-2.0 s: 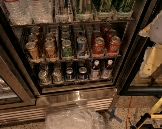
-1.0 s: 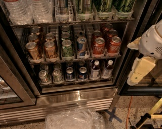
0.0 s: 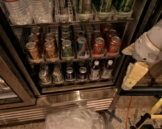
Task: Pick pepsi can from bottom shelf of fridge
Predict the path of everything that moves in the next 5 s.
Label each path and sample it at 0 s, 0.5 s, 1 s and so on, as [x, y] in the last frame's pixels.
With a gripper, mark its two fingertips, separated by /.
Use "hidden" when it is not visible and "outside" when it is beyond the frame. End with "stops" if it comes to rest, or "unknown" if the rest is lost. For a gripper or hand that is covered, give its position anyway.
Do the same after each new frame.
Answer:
robot gripper: [123, 88]/[122, 51] [114, 95]/[115, 62] [104, 101]/[108, 72] [99, 102]/[106, 74] [89, 102]/[101, 75] [81, 103]/[98, 77] [80, 100]/[98, 75] [75, 101]/[96, 78] [68, 104]/[91, 84] [63, 104]/[89, 86] [64, 101]/[90, 84]

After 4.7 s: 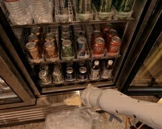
robot gripper: [64, 102]/[90, 84] [63, 100]/[90, 84] [62, 96]/[89, 82] [60, 91]/[87, 81] [60, 86]/[87, 79] [60, 82]/[87, 77] [58, 80]/[85, 76] [57, 80]/[83, 76] [55, 80]/[83, 76] [57, 80]/[80, 76] [59, 79]/[77, 77]

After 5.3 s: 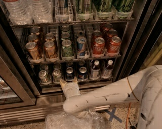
blue pepsi can: [70, 74] [70, 74] [70, 74] [70, 74] [70, 74] [70, 74] [70, 74] [70, 74] [70, 73] [71, 73] [72, 70]
robot gripper: [60, 79]/[75, 77] [61, 79]/[76, 76] [61, 77]/[76, 75] [61, 75]/[76, 73] [62, 74]/[76, 72] [63, 73]/[76, 71] [64, 73]/[76, 71] [64, 73]/[76, 71] [64, 72]/[76, 71] [65, 71]/[77, 70] [65, 69]/[77, 68]

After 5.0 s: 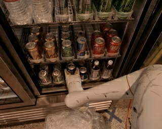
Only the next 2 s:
blue pepsi can: [72, 70] [73, 71] [74, 73] [76, 76] [77, 78]
blue pepsi can: [70, 69] [70, 72] [70, 74] stops
robot gripper: [65, 69]/[77, 68] [66, 70]/[79, 68] [67, 72]/[81, 71] [68, 74]/[83, 73] [69, 76]/[84, 74]

